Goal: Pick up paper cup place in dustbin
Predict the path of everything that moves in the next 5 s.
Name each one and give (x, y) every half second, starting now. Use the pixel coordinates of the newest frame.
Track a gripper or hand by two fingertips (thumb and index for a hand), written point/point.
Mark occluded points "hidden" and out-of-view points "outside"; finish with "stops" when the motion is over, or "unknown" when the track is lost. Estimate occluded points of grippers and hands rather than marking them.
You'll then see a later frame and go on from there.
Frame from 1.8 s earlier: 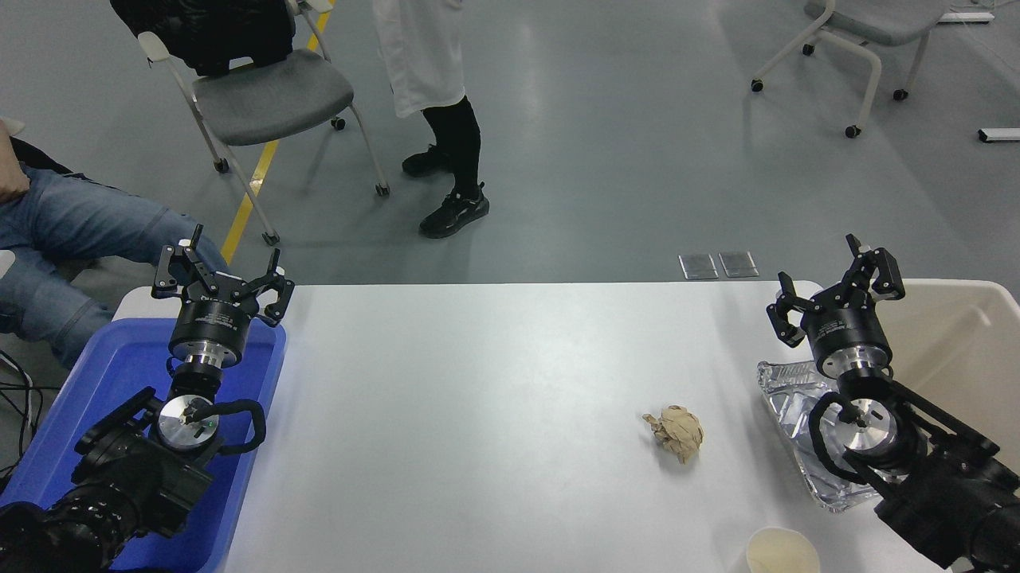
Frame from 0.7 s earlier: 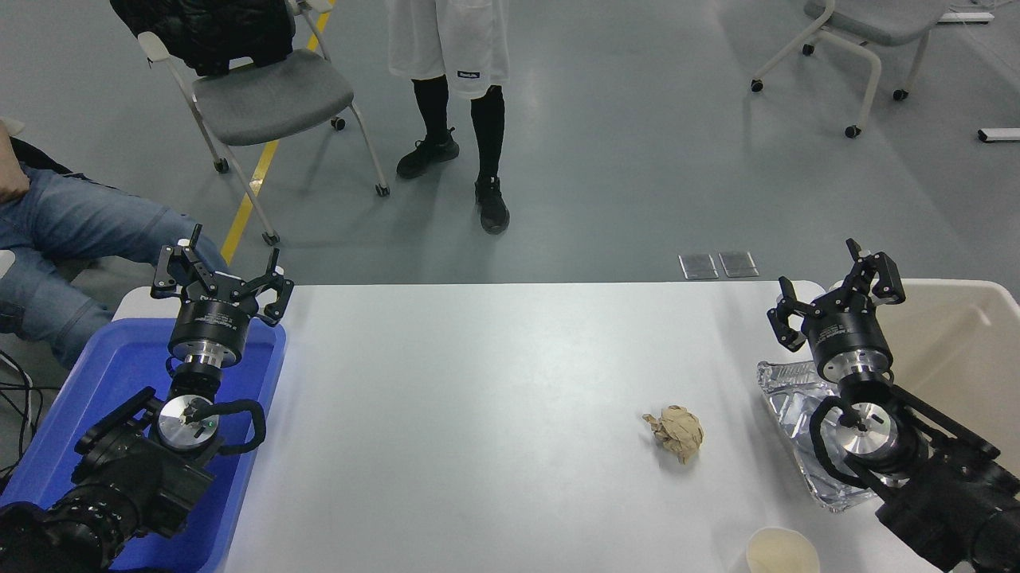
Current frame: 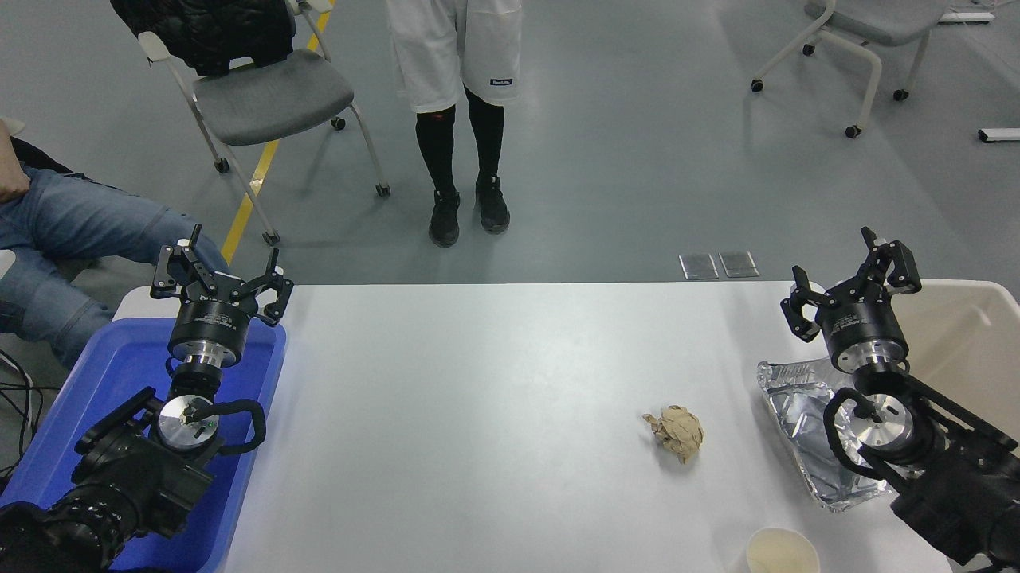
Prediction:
robot's right gripper: (860, 230)/(798, 266) (855, 230)/(816, 282) (860, 263)/(865, 320) (881, 271)/(914, 325) (798, 293)/(863, 312) (814, 252)/(894, 229) (847, 303)/(929, 279) (820, 328)/(901, 325) (782, 330)/(856, 352) (792, 376)/(868, 388) (796, 490)/(862, 482)

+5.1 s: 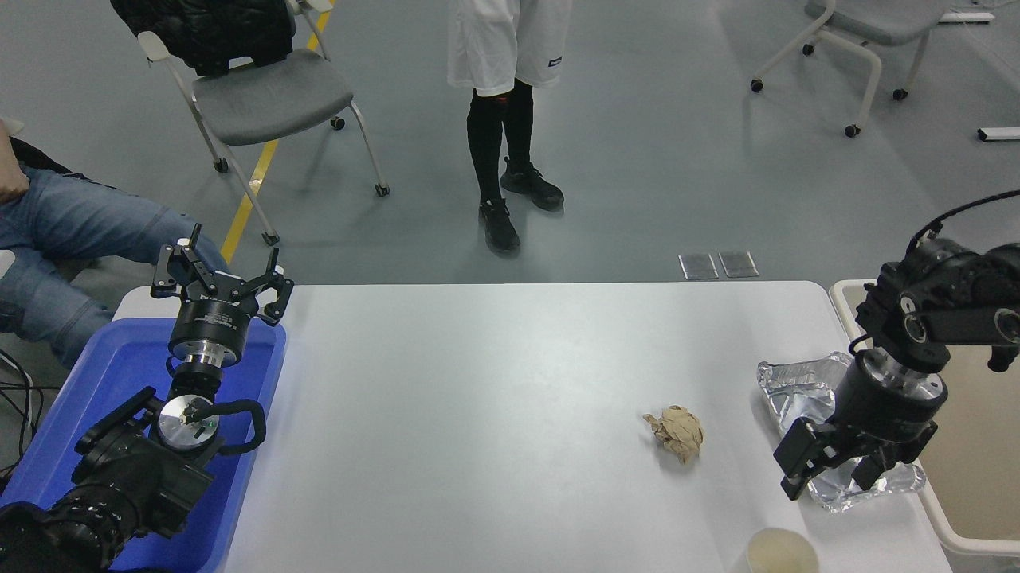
white paper cup: (781, 559) (781, 559) (781, 559) (780, 558) (778, 542) (797, 467) (823, 345) (855, 200) (909, 154) (1008, 137) hidden
right hand: outside outside outside outside outside outside (555, 35)/(571, 59) outside outside (561, 27)/(596, 46) (572, 18)/(595, 35)
robot's right gripper: (795, 505)/(859, 496) (793, 542)/(850, 535) (787, 568)/(843, 563) (795, 570)/(807, 570) (806, 567)/(806, 567) (827, 524)/(827, 524) (860, 329)/(860, 329) (902, 181)/(902, 181) (948, 152)/(948, 152) outside outside

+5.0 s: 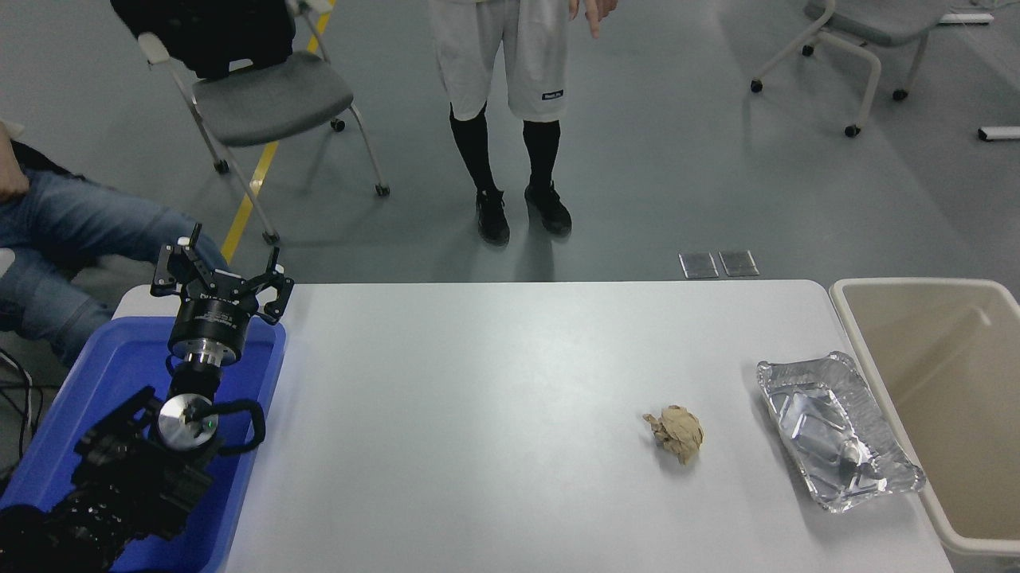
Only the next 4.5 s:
white paper cup: hidden hidden (1018, 366) (1015, 386) hidden hidden hidden hidden hidden hidden
left hand: outside (427, 21)/(421, 35) outside (580, 8)/(561, 19) outside outside outside outside outside outside
right hand: (572, 18)/(594, 35) (615, 9)/(627, 16) (712, 16)/(720, 32) outside (633, 8)/(642, 16) (638, 10)/(647, 17) (629, 14)/(635, 37) outside outside outside
robot's right gripper: outside outside outside outside outside outside outside outside (929, 356)/(1002, 396) (849, 295)/(931, 301)

